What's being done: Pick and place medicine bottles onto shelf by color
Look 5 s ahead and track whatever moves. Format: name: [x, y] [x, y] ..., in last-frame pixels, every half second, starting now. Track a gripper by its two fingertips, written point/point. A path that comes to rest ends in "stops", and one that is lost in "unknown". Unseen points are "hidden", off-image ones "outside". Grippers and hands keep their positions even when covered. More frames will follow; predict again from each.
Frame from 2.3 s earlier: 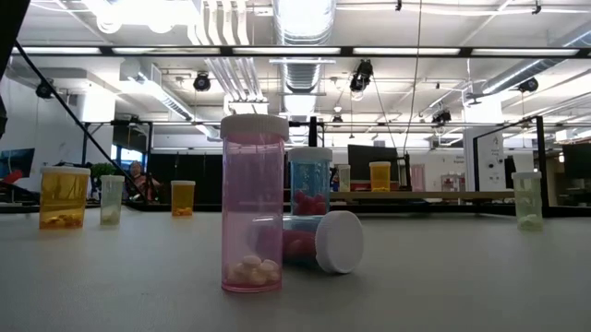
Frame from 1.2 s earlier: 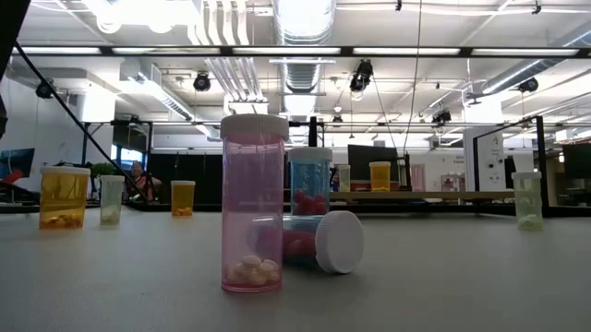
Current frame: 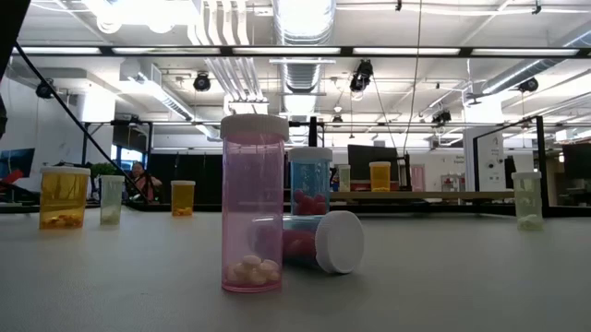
small blue pill bottle: hidden hidden hidden [401, 15] [434, 71] [445, 112] [451, 141] [451, 162] [450, 174] stops
robot's right gripper: outside outside outside [411, 18]/[412, 20] [446, 69]/[449, 71] [454, 109]/[459, 110] [451, 136]/[457, 136] [454, 158]/[459, 157] [453, 168]/[458, 167] [454, 174]/[459, 173] [451, 175]/[456, 174]

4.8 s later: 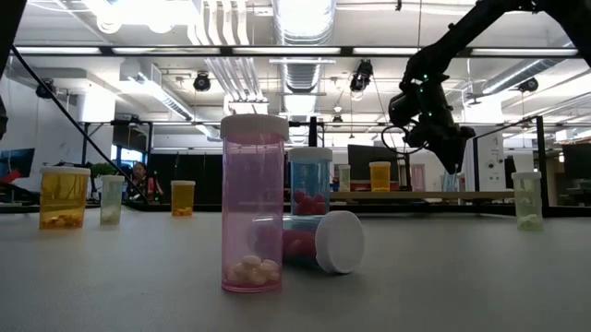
robot's right gripper: [452, 174]/[457, 173] [450, 175]/[457, 174] [450, 151]/[457, 151] [438, 89]/[446, 94] [452, 78]/[453, 86] [540, 73]/[517, 84] [558, 113]/[530, 119] [543, 140]/[521, 142] [535, 137]/[510, 140] [554, 167]/[523, 168] [543, 181]/[517, 182]

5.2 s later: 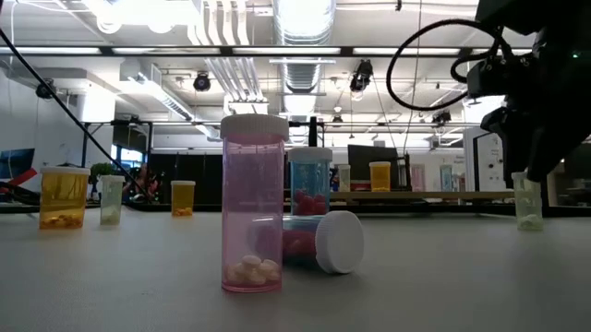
pale green pill bottle: [528, 201] [528, 201] [528, 194] [469, 179] [394, 162] [360, 176] [356, 172] [353, 175] [350, 176] stops
robot's right gripper: [536, 181]/[513, 183] [545, 205]/[528, 204] [544, 199]/[531, 200] [470, 164]/[464, 167] [391, 162]/[395, 164] [357, 177]/[364, 178] [354, 173]/[360, 173] [355, 175]/[359, 175] [349, 176]/[352, 176] stops

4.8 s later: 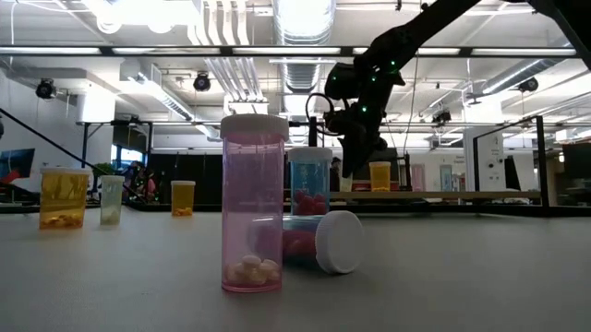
robot's left gripper: outside outside outside outside outside outside outside [249, 8]/outside [320, 15]/outside [296, 86]/[308, 67] [144, 83]/[168, 68]
robot's right gripper: [345, 176]/[349, 177] [346, 179]/[350, 179] [346, 175]/[350, 176] [349, 176]/[352, 177] [349, 179]/[352, 179] [347, 173]/[352, 174] [357, 140]/[360, 141] [362, 117]/[366, 119] [375, 92]/[379, 95] stops

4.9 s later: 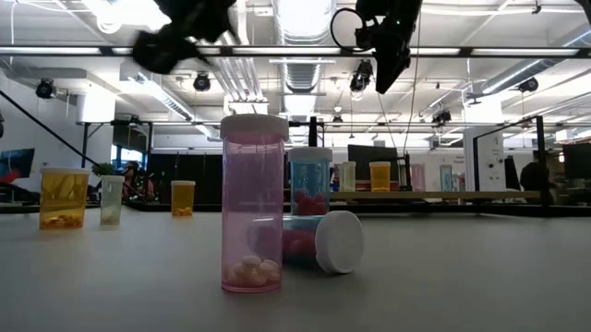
wide orange pill bottle: [64, 197] [64, 197] [64, 197] [64, 197] [64, 197] [66, 197] [122, 173] [247, 138] [287, 155] [304, 168] [306, 178]
robot's left gripper: [215, 70]/[234, 48] [69, 107]/[94, 104] [62, 134]/[86, 136] [78, 154]/[101, 157] [52, 161]/[86, 170] [52, 180]/[84, 188] [105, 166]/[137, 162] [229, 137]/[253, 124] [277, 141]/[299, 132] [299, 181]/[322, 176] [294, 190]/[317, 188]
robot's right gripper: [378, 91]/[381, 94] [378, 92]/[382, 94] [378, 92]/[381, 94] [378, 92]/[381, 94] [378, 92]/[381, 94] [378, 92]/[381, 94] [378, 92]/[381, 94] [378, 92]/[381, 94] [370, 90]/[373, 92] [351, 82]/[356, 83] [351, 82]/[356, 83]

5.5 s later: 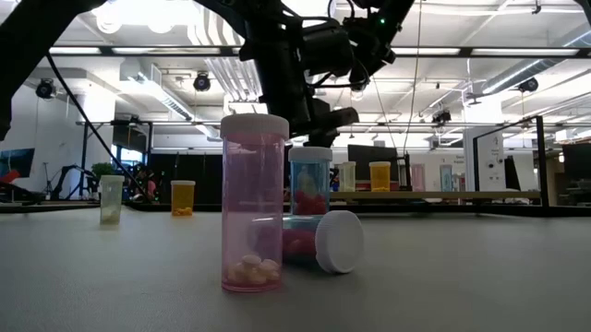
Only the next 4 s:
robot's left gripper: [293, 191]/[316, 189] [295, 178]/[317, 175] [298, 181]/[320, 178] [306, 183]/[328, 177] [300, 186]/[327, 179] [301, 158]/[330, 145] [225, 119]/[250, 104] [246, 92]/[264, 53] [248, 87]/[259, 40]
robot's right gripper: [351, 82]/[357, 84] [362, 87]/[367, 89] [371, 90]/[376, 92] [371, 90]/[376, 92] [374, 90]/[379, 93] [377, 91]/[381, 93] [385, 67]/[383, 80] [321, 42]/[326, 62] [312, 50]/[315, 70]

